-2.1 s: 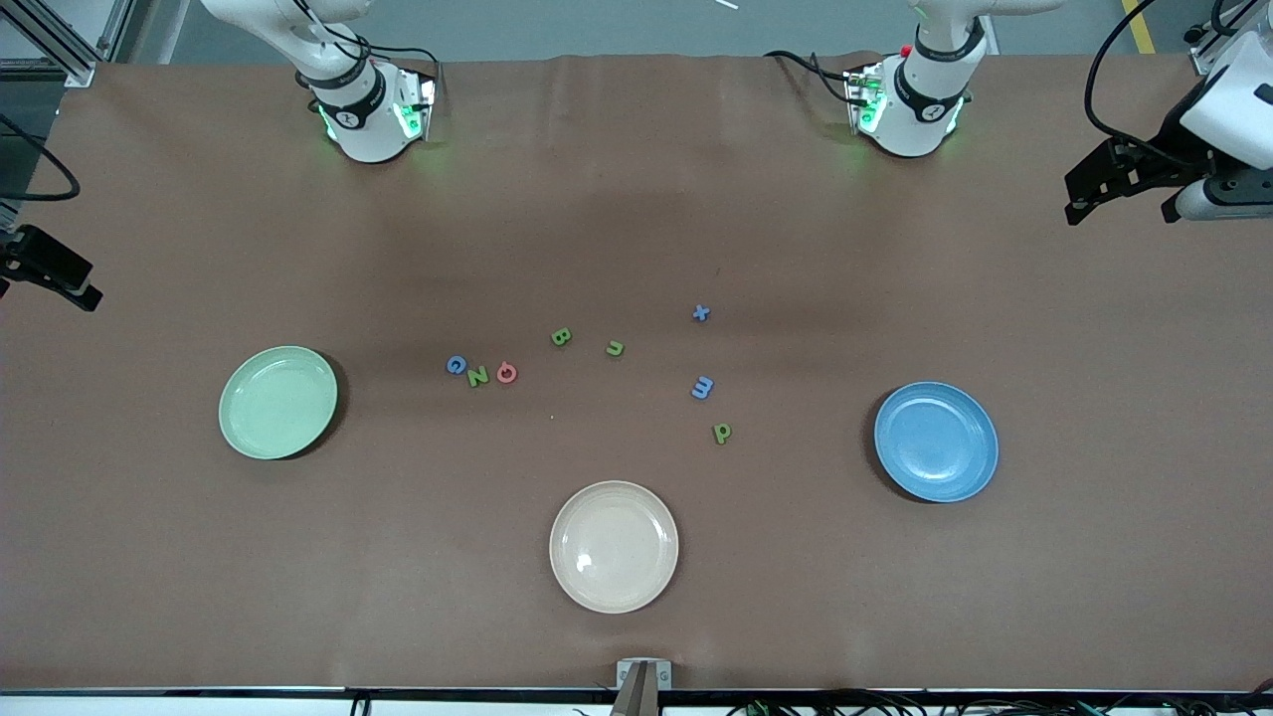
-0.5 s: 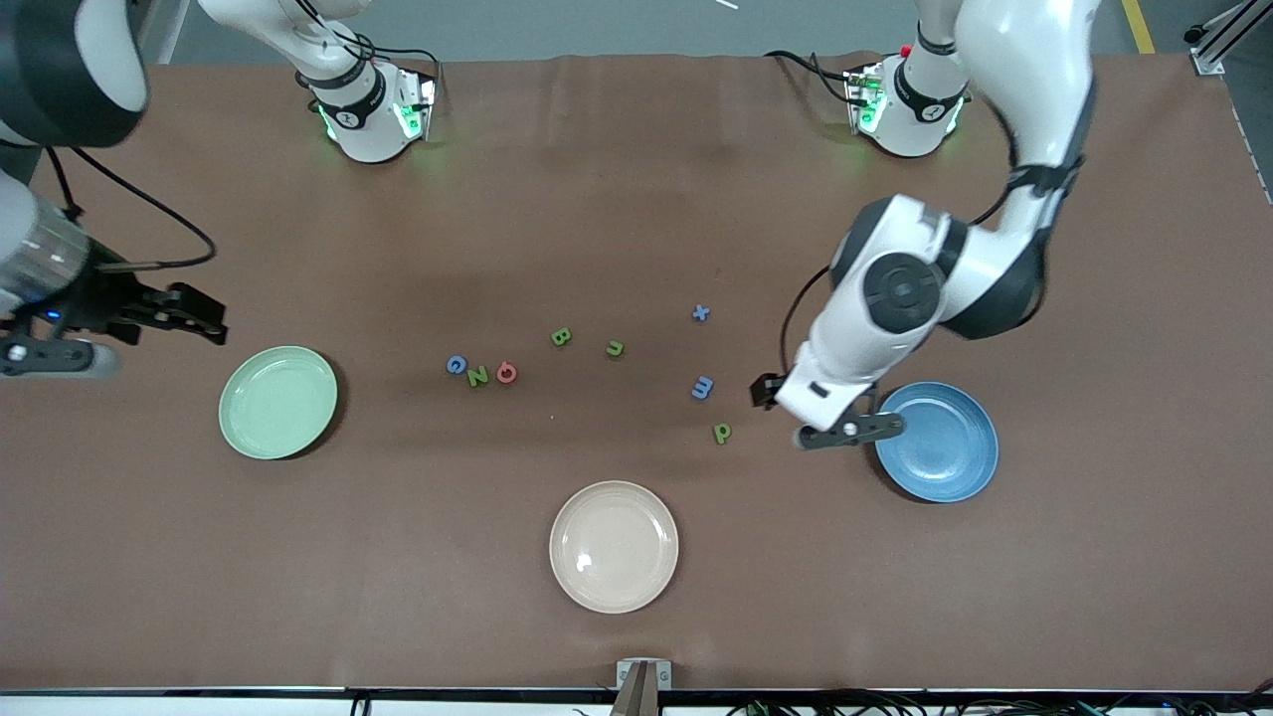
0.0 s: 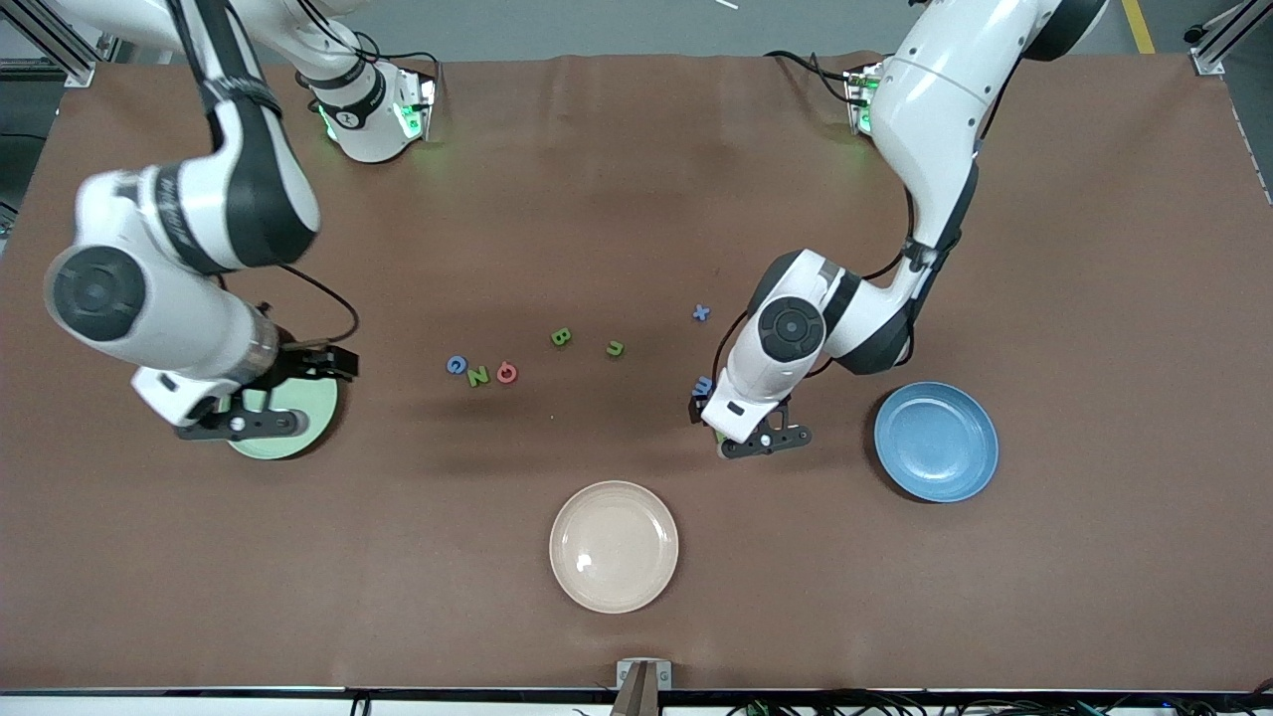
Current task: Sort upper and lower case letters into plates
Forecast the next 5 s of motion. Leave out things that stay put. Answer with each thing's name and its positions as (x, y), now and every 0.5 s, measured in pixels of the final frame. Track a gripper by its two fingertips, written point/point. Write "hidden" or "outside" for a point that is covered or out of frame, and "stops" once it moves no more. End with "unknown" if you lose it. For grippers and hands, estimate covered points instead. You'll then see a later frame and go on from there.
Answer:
green letter p: (722, 432) hidden hidden hidden hidden hidden hidden (923, 447) stops
robot's left gripper: (706, 420)/(751, 412) (710, 433)/(745, 425) (712, 434)/(738, 429) (726, 444)/(740, 440) (836, 473)/(851, 469) (925, 458)/(941, 454) (888, 447)/(938, 433) (737, 411)/(783, 388) (689, 400)/(721, 366) (694, 402)/(717, 368) (690, 403)/(709, 375)
robot's right gripper: (280, 379)/(348, 374) (374, 386)/(431, 388) (398, 380)/(452, 383) (435, 361)/(485, 376) (499, 326)/(538, 357) (528, 326)/(562, 358) (543, 319)/(575, 349) (548, 321)/(574, 345) (553, 326)/(570, 342) (561, 329)/(572, 338) (491, 311)/(505, 320)

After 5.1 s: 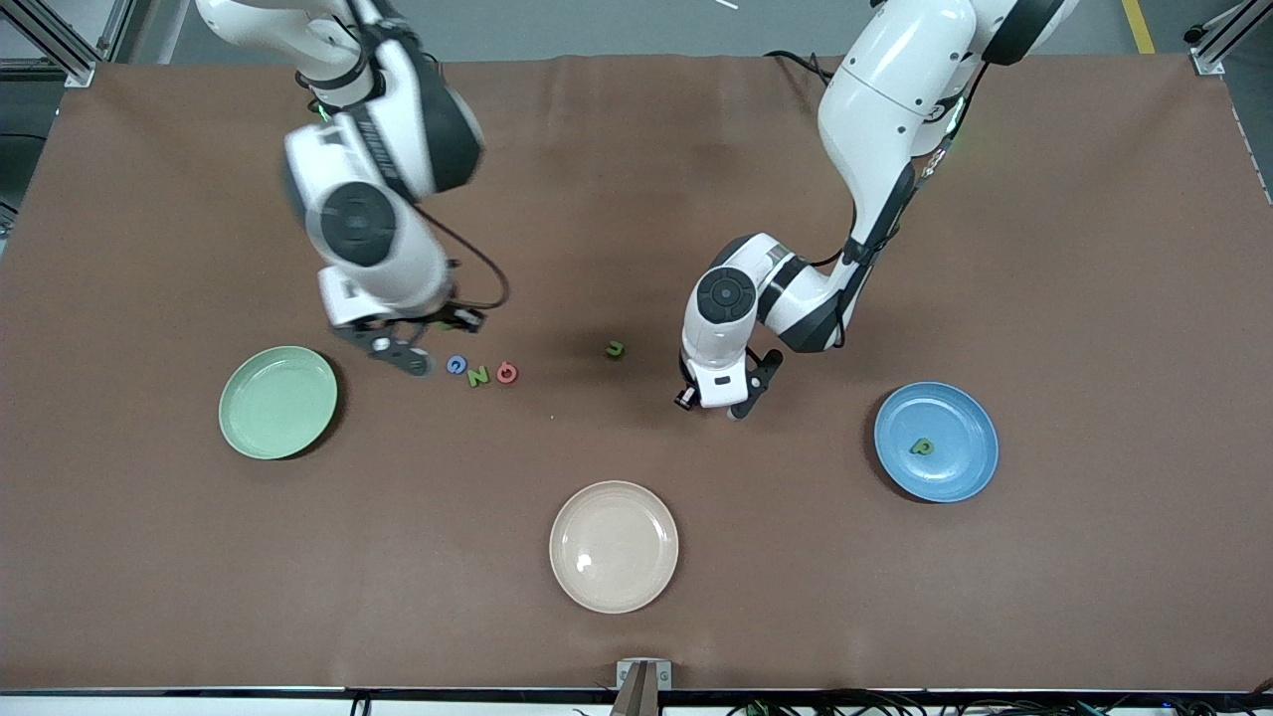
robot's left gripper: (691, 402)/(707, 380) (719, 426)/(732, 408) (837, 447)/(855, 431) (912, 439)/(932, 428) (891, 434)/(934, 411) (777, 393)/(822, 367) (694, 347)/(735, 317) (696, 331)/(722, 301) (697, 324)/(717, 296) (697, 319)/(705, 308) (711, 360)/(721, 350)
robot's right gripper: (448, 312)/(464, 320) (277, 349)/(295, 350) (234, 384)/(250, 383) (229, 397)/(245, 397) (244, 397)/(259, 396) (228, 400)/(266, 398) (181, 380)/(241, 378) (320, 344)/(380, 358) (411, 336)/(465, 354) (469, 333)/(518, 354) (476, 359)/(521, 380)

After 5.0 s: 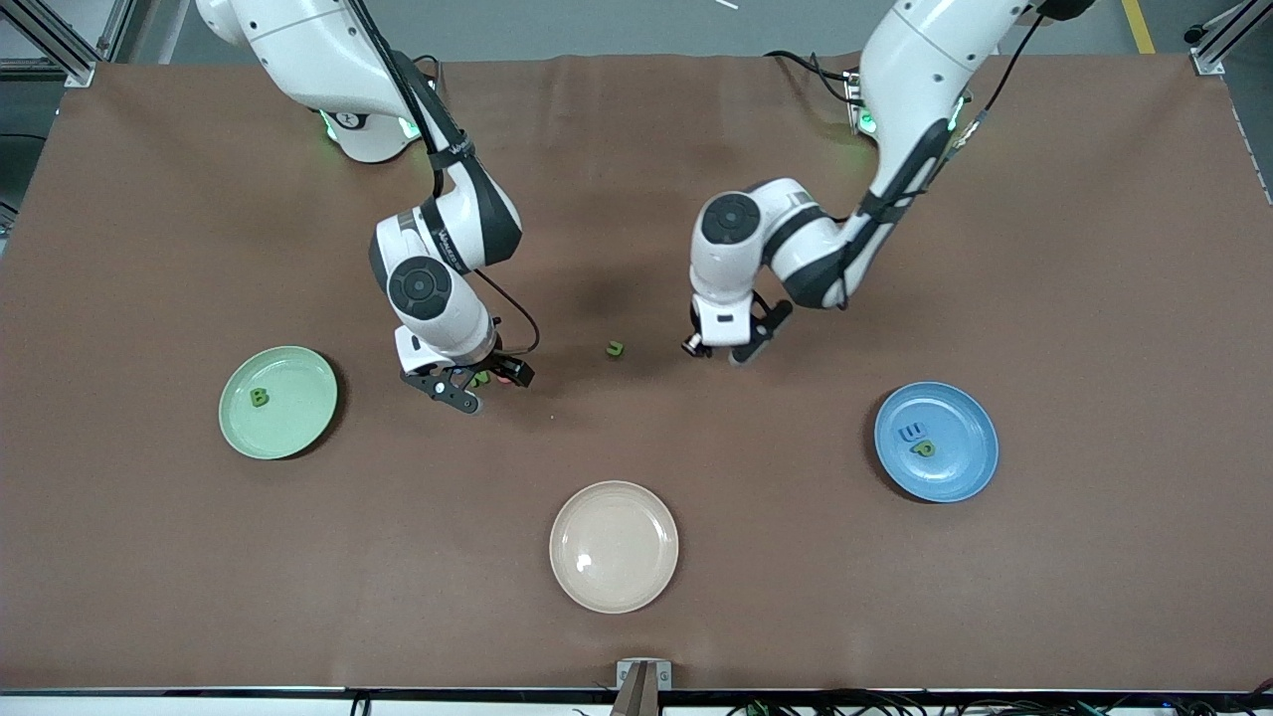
red letter Q: hidden hidden hidden (511, 378) (511, 378) hidden hidden (292, 391) stops
robot's left gripper: (707, 354)/(717, 343) (792, 430)/(806, 423) (892, 453)/(907, 449) (893, 452)/(928, 443) (775, 424)/(824, 406) (652, 382)/(694, 355) (618, 364)/(646, 334) (609, 368)/(630, 340) (607, 362)/(625, 340) (610, 354)/(619, 343) (648, 396)/(656, 385)
robot's right gripper: (475, 358)/(520, 379) (489, 366)/(526, 385) (499, 366)/(528, 382) (510, 369)/(529, 378) (512, 369)/(528, 377) (464, 355)/(483, 362) (352, 373)/(372, 374) (270, 390)/(289, 387) (280, 393)/(299, 391) (285, 394)/(304, 391) (294, 379)/(342, 376)

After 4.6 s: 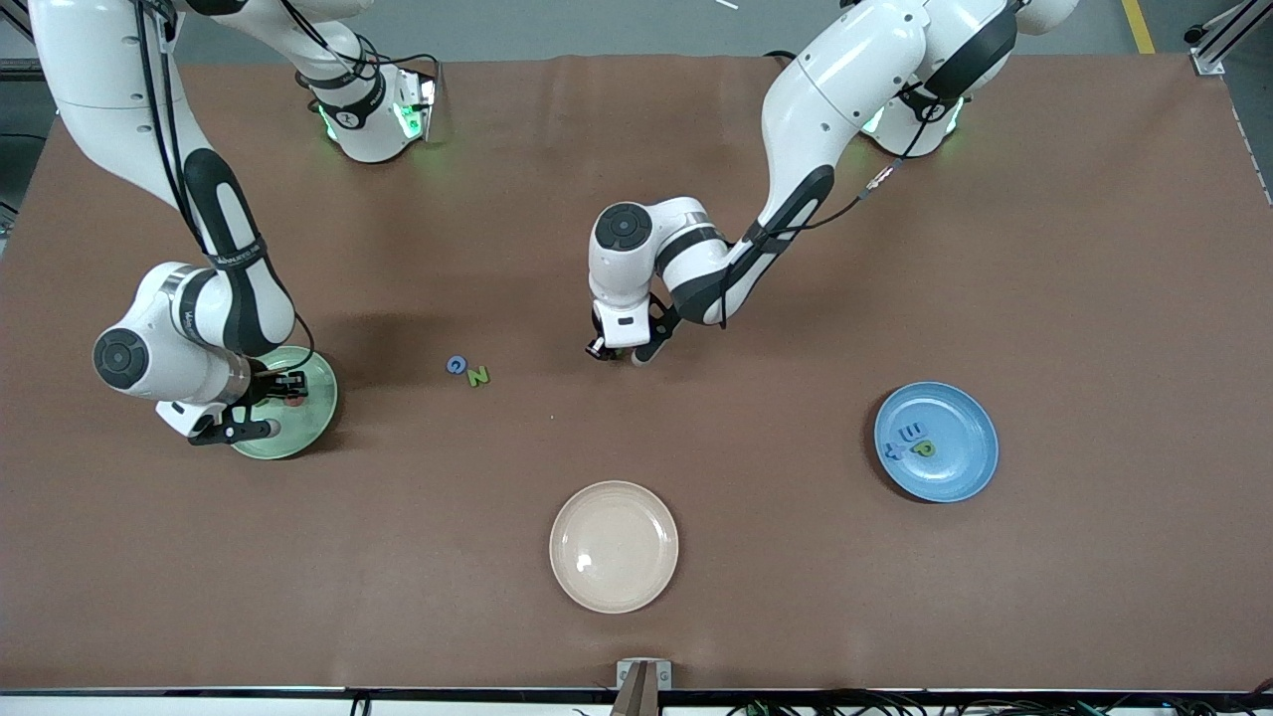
green letter u: (615, 348) hidden hidden hidden hidden (955, 430) stops
robot's left gripper: (610, 354)/(619, 343) (665, 407)/(674, 396) (806, 448)/(818, 438) (916, 437)/(929, 430) (945, 436)/(979, 423) (938, 428)/(999, 408) (981, 403)/(1056, 380) (993, 344)/(1078, 327) (1082, 273)/(1174, 267) (1098, 239)/(1187, 236) (1101, 232)/(1191, 229)
robot's right gripper: (286, 393)/(305, 391) (308, 374)/(359, 372) (419, 367)/(473, 365) (461, 382)/(512, 366) (455, 395)/(501, 376) (456, 386)/(495, 370) (465, 383)/(492, 372) (472, 380)/(488, 373) (390, 378)/(408, 369) (290, 402)/(307, 391) (261, 427)/(278, 416)

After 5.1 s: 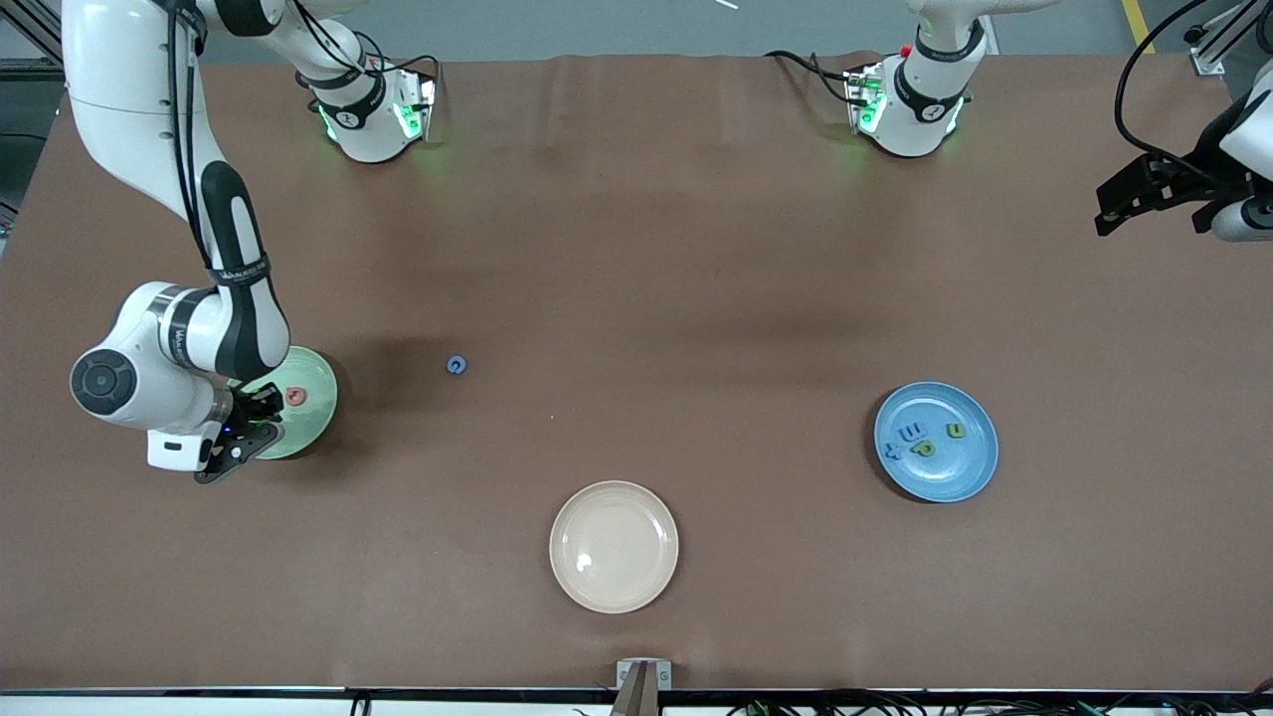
robot's left gripper: (1101, 231)/(1190, 227) (1110, 214)/(1202, 210) (1120, 206)/(1214, 201) (1134, 208)/(1228, 201) (1130, 209)/(1223, 203) (1115, 214)/(1205, 210) stops
robot's right gripper: (260, 430)/(277, 418) (266, 432)/(283, 420) (261, 428)/(300, 401) (342, 378)/(397, 372) (386, 381)/(436, 391) (416, 368)/(464, 379) (428, 364)/(467, 374) (446, 362)/(473, 369) (454, 364)/(471, 368) (431, 357)/(450, 359) (321, 383)/(341, 381)

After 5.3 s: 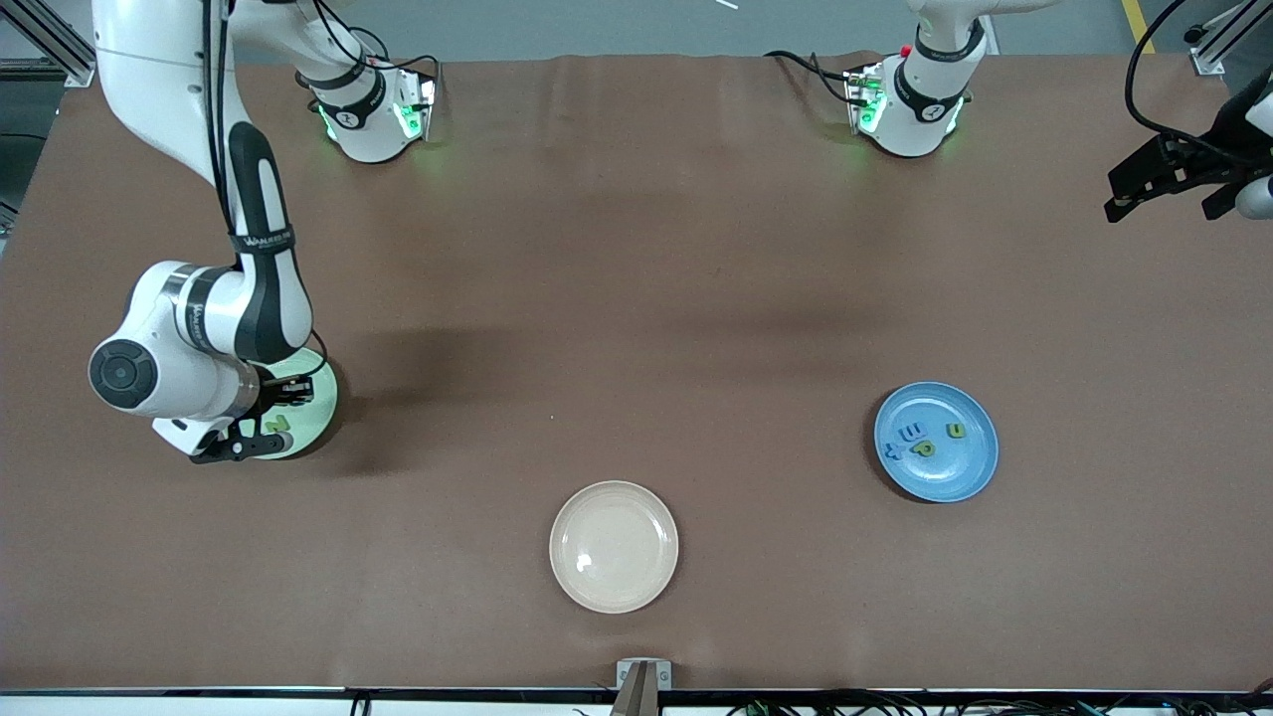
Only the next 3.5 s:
robot's left gripper: (1110, 217)/(1200, 214) (1110, 217)/(1200, 214) (1102, 217)/(1191, 215) (1101, 226)/(1188, 224) (1105, 233)/(1192, 231) (1104, 231)/(1192, 229) (1100, 226)/(1188, 225) (1087, 227)/(1177, 226)
robot's right gripper: (288, 400)/(308, 396) (302, 411)/(321, 408) (305, 410)/(343, 403) (239, 352)/(298, 344) (171, 286)/(239, 280) (119, 287)/(198, 281) (92, 295)/(174, 291) (69, 295)/(151, 294)

